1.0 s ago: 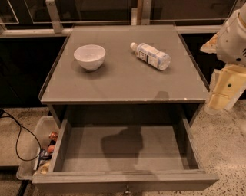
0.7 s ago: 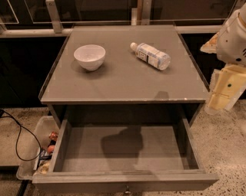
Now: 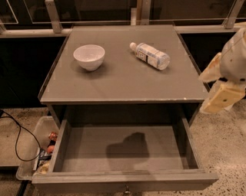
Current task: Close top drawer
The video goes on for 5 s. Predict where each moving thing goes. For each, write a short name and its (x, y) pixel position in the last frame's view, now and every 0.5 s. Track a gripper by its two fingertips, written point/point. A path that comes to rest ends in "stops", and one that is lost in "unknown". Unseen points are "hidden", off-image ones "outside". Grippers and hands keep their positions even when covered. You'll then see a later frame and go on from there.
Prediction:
gray top drawer: (126, 150) (126, 150) (126, 150) (126, 150) (126, 150) (126, 150) (126, 150) (126, 150) (126, 150) (126, 146) (125, 136)
robot gripper with yellow fingers: (199, 78)/(201, 111) (202, 115)/(203, 126) (206, 129)/(207, 138) (198, 150)/(199, 157) (190, 165)/(192, 172) (182, 177)/(185, 183) (174, 188)/(178, 194) (174, 189)/(178, 194) (174, 189)/(178, 194) (173, 178)/(182, 194) (171, 165)/(184, 194)

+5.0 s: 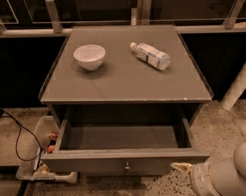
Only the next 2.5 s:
gray top drawer: (125, 136) (125, 133) (125, 130) (125, 128) stops
robot gripper with yellow fingers: (171, 165)/(184, 194) (159, 164)/(163, 177) (155, 161)/(155, 167) (155, 156)/(156, 161) (156, 154)/(156, 158) (157, 149)/(157, 164)

